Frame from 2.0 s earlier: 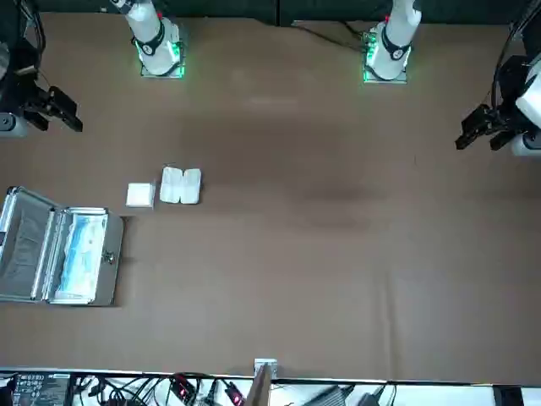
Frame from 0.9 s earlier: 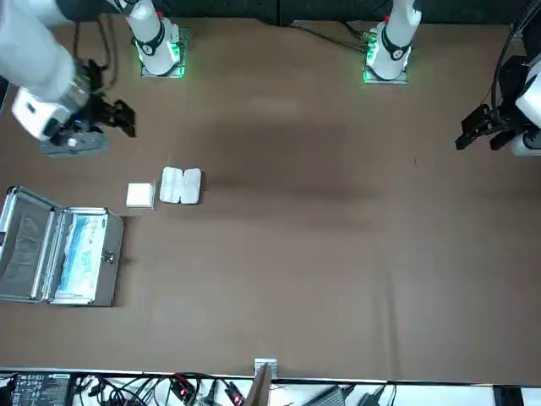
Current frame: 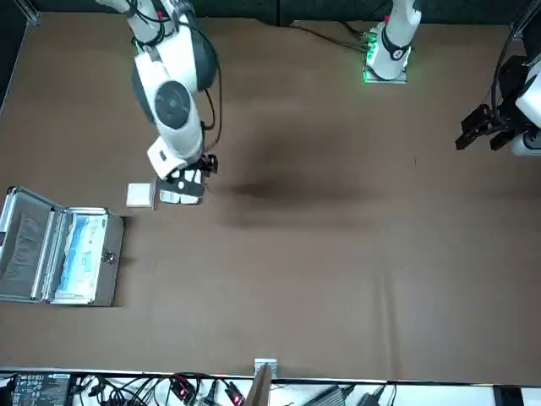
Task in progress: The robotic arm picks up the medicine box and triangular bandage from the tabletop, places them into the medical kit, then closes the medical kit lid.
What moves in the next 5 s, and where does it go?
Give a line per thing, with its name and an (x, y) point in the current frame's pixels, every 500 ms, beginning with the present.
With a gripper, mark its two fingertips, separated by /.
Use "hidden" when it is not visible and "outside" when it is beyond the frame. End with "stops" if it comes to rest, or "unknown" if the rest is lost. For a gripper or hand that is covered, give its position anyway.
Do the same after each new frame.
white hinged medicine box: (180, 185) (180, 185) (180, 185) (180, 184) (180, 183) (179, 182) hidden hidden hidden (56, 214) (52, 222)
left gripper: (207, 175)/(187, 173) (210, 187)/(194, 183) (198, 189)/(192, 183) (193, 188)/(190, 182) (190, 186)/(188, 181) (188, 184)/(187, 179) (159, 189)/(158, 184) (130, 194)/(128, 189) (101, 199)/(99, 195) (61, 208)/(60, 203) (56, 211)/(55, 217)

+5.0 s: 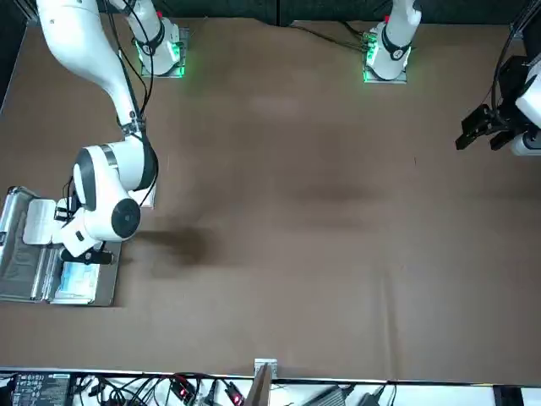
white hinged medicine box: (52, 222) (55, 225) (58, 227) (61, 229) (64, 231) (72, 232) (75, 233) stops
left gripper: (56, 211)/(55, 217) (59, 216)/(58, 222) (62, 219)/(62, 226) (66, 222)/(65, 229) (67, 224)/(67, 231) (63, 222)/(62, 230) (59, 220)/(59, 228) (79, 225)/(77, 232) (100, 231)/(95, 236) (98, 229)/(93, 235) (127, 225)/(118, 228)

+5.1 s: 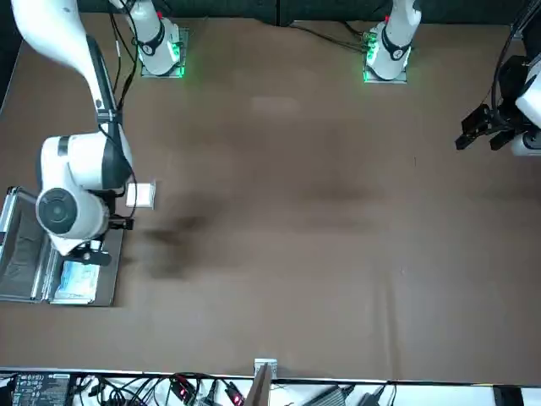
white triangular bandage packet: (140, 195) (140, 195) (140, 195) (140, 195) (140, 195) (140, 195) (138, 199) (129, 213) (105, 228) (70, 245) (61, 257)
left gripper: (133, 224)/(123, 227) (161, 219)/(150, 219) (156, 211)/(147, 210) (150, 204)/(144, 201) (149, 203)/(144, 201) (148, 203)/(144, 201) (144, 206)/(141, 205) (137, 218)/(133, 216) (107, 227)/(103, 228) (64, 236)/(60, 241) (58, 247)/(54, 253)

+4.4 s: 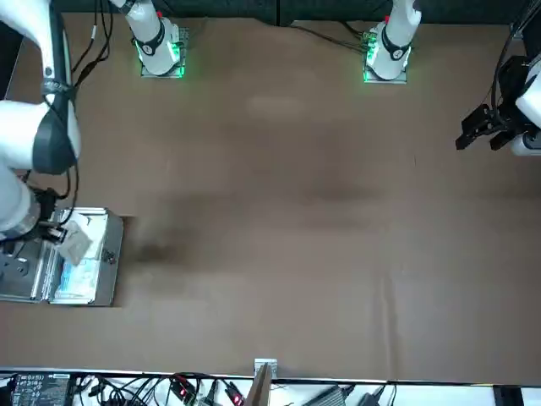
white triangular bandage packet: (72, 243) (63, 255) (54, 267) (52, 269) (52, 269) (52, 269) (53, 268) (54, 267) (57, 267) (62, 267) (67, 268)
left gripper: (65, 234)/(61, 239) (59, 245)/(55, 251) (53, 256)/(48, 262) (50, 259)/(46, 265) (48, 259)/(44, 265) (48, 261)/(44, 267) (51, 262)/(46, 269) (55, 264)/(48, 271) (57, 261)/(50, 268) (58, 255)/(51, 262) (59, 249)/(52, 256)

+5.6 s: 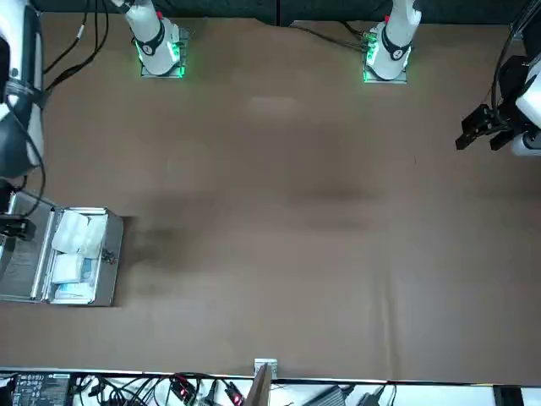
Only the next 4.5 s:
silver medical kit with hinged lid: (59, 250) (59, 250) (60, 250) (65, 251) (80, 255) stops
left gripper: (35, 229)/(28, 239) outside outside (13, 235)/(8, 241) (41, 243)/(35, 248) (50, 235)/(41, 240) (65, 219)/(47, 223) (85, 196)/(52, 198) (79, 168)/(43, 169) (72, 135)/(36, 133)

